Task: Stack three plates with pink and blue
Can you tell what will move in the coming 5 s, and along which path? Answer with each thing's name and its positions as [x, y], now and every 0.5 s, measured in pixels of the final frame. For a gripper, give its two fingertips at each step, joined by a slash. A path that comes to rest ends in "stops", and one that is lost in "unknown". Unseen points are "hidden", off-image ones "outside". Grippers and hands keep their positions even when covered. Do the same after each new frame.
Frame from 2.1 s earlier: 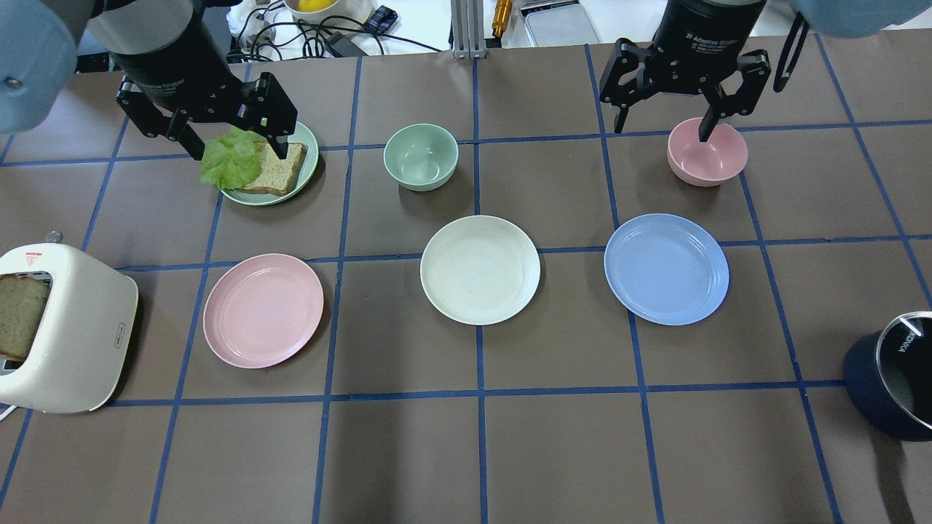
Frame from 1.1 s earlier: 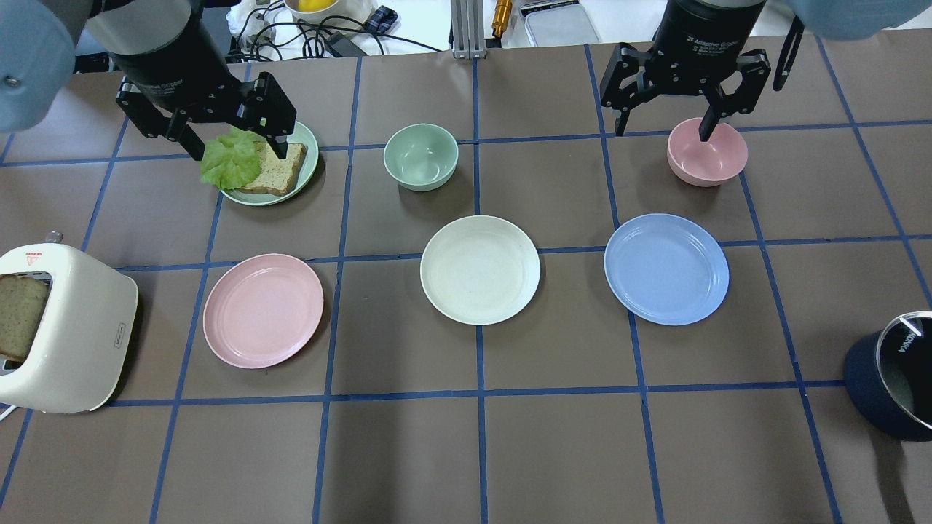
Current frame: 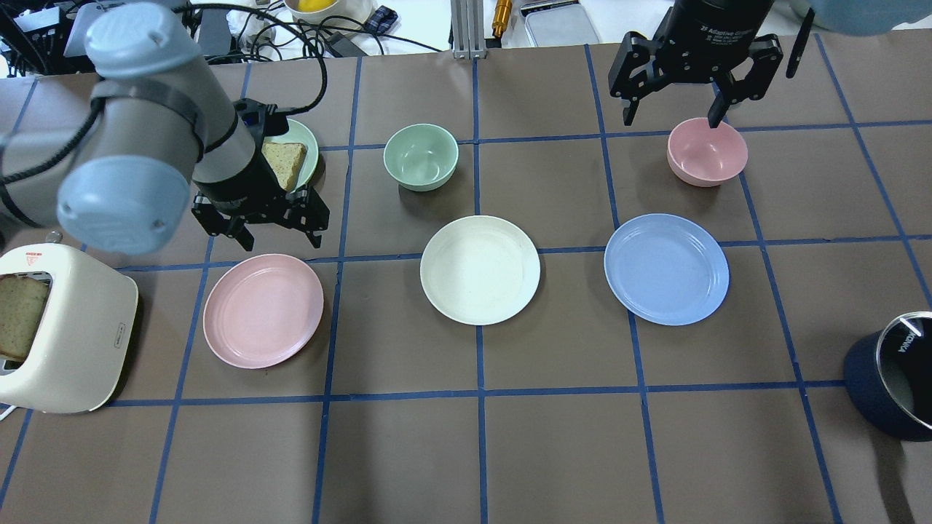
pink plate: [264, 310] [264, 310] [264, 310] [264, 310] [273, 304] [334, 270] [420, 251] [450, 257] [467, 264] [475, 268] [476, 269]
robot's left gripper: [252, 242]/[314, 238] [281, 294]/[335, 293] [290, 315]/[339, 313] [308, 316]/[329, 316] [323, 296]/[327, 295] [384, 246]/[387, 245] [479, 225]/[482, 225] [516, 233]/[518, 233] [526, 250]/[529, 249] [508, 236]/[546, 233] [432, 185]/[492, 178]
robot's right gripper: [629, 121]/[707, 123] [633, 119]/[710, 122] [641, 118]/[718, 121] [659, 115]/[735, 116] [711, 140]/[783, 141] [729, 178]/[794, 177] [731, 227]/[781, 226] [722, 247]/[761, 246] [713, 257]/[746, 256] [711, 262]/[738, 262] [710, 264]/[735, 264]

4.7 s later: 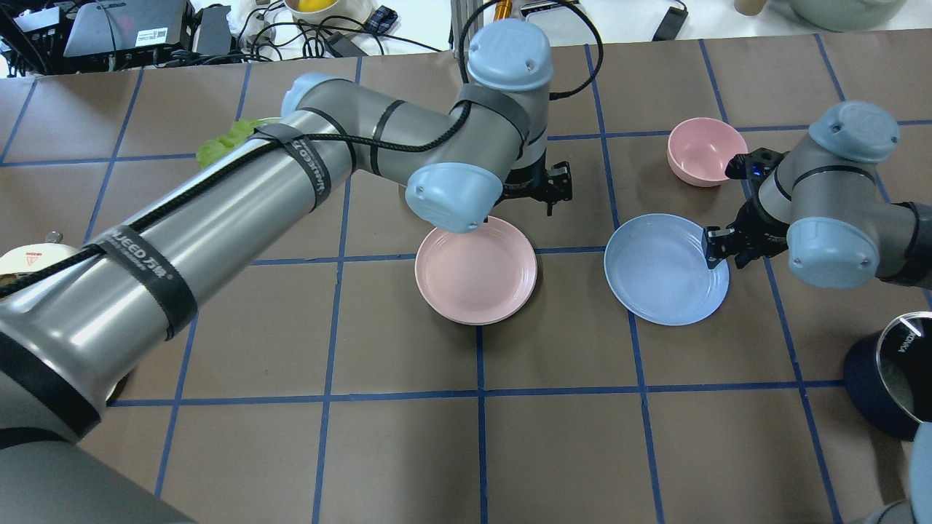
blue plate: [666, 269] [666, 269] [665, 258] [660, 242] [632, 219] [572, 208] [525, 216] [493, 231] [477, 246] [471, 257] [470, 259]
robot's left gripper: [487, 216]/[542, 210] [383, 175]/[446, 168] [275, 171]/[351, 162] [238, 164]/[318, 156] [227, 160]/[307, 150] stops
robot's right gripper: [711, 263]/[737, 263] [711, 263]/[733, 263] [720, 255]/[724, 255] [719, 236]/[722, 236] [698, 213]/[700, 214] [633, 206]/[635, 206] [577, 221]/[580, 222] [545, 239]/[548, 239] [533, 256]/[536, 256] stops

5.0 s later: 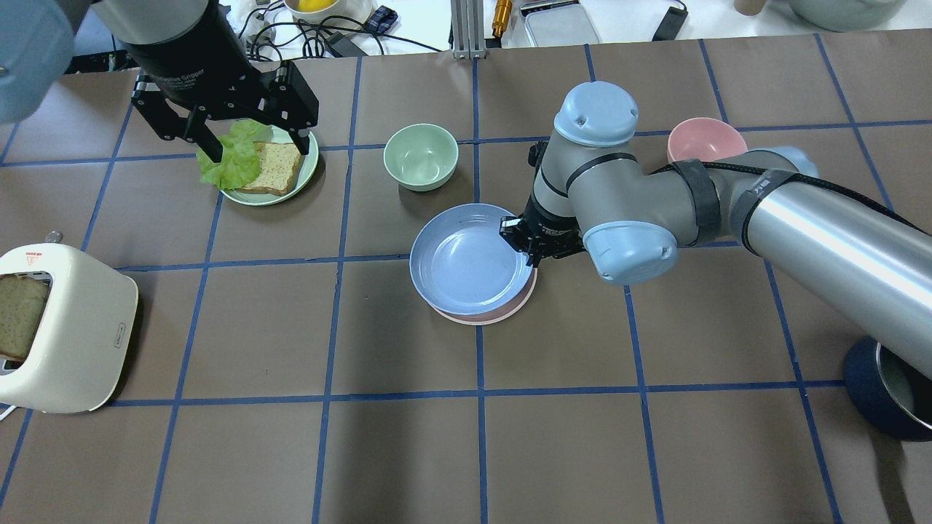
robot's right gripper: [531, 261]/[534, 262] [531, 264]/[534, 265] [531, 267]/[534, 267] [525, 260]/[543, 263] [521, 228]/[552, 233] [551, 186]/[585, 188] [567, 166]/[607, 167] [591, 161]/[635, 160] [626, 162]/[681, 162] [627, 164]/[704, 164] [631, 173]/[710, 172]

